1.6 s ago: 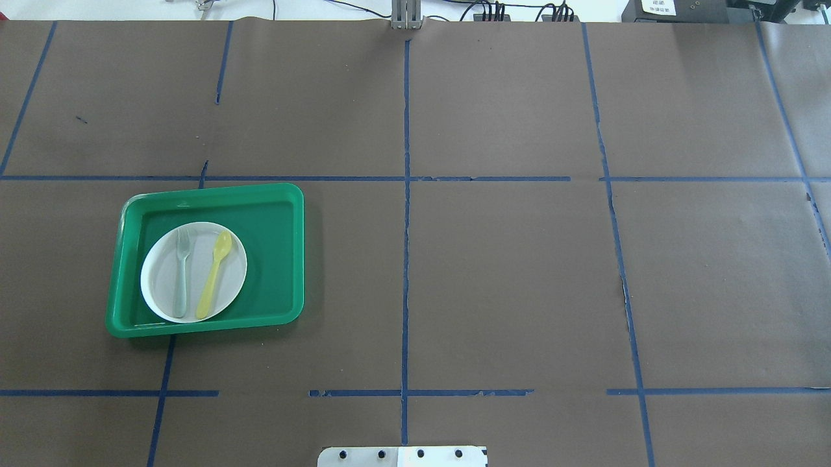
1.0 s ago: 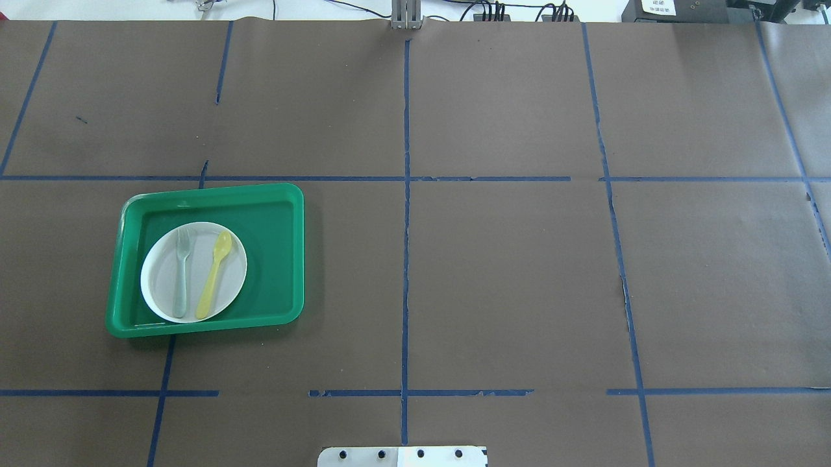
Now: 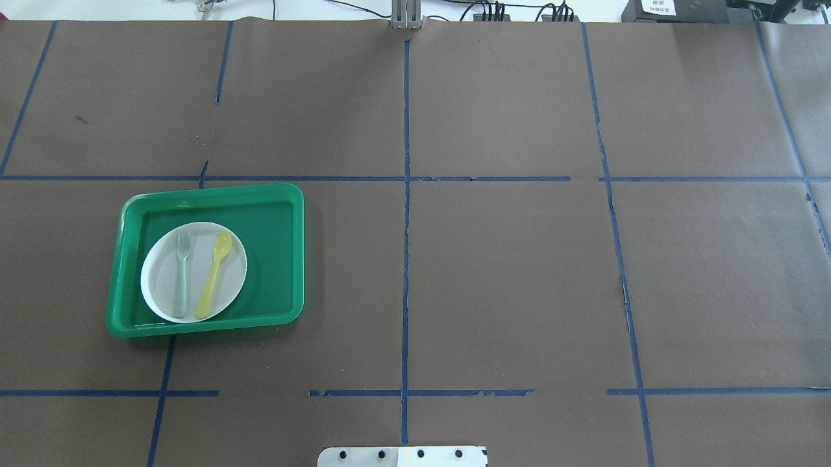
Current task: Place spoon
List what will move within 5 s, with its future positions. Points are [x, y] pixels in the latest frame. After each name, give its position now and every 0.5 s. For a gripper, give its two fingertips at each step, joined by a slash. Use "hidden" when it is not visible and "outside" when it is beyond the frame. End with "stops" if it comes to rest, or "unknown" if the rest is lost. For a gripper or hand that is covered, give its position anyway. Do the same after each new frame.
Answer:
yellow plastic spoon: [216, 272] [216, 272] [216, 272] [216, 272] [216, 272] [216, 272] [216, 272] [214, 269] [208, 263] [203, 250] [240, 237]
robot's left gripper: outside [53, 196]/[107, 196] [138, 225]/[190, 224] [179, 253]/[225, 251] [192, 267]/[230, 266] [198, 270]/[229, 270] [206, 272]/[223, 272] [211, 271]/[219, 271] [207, 264]/[215, 264] [201, 249]/[210, 250] [240, 236]/[248, 235]

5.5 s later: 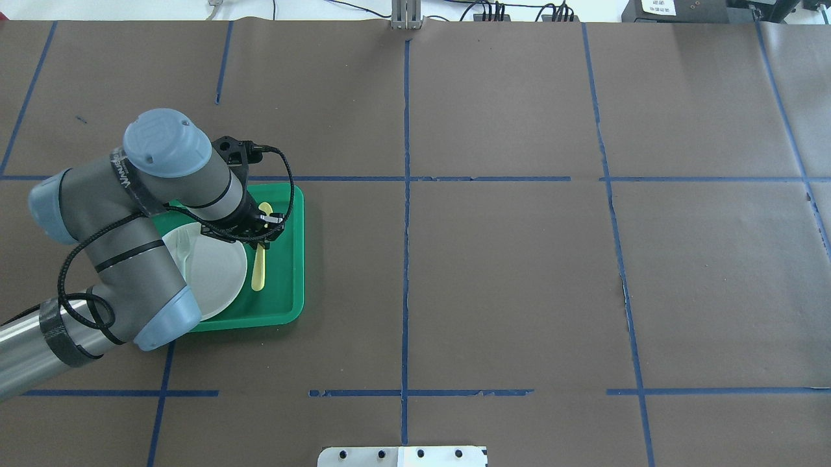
robot's left gripper: [258, 244]/[266, 244] [263, 253]/[271, 253] [253, 251]/[277, 250] [222, 211]/[272, 212] [138, 137]/[193, 147] outside/[51, 140] outside outside outside stops

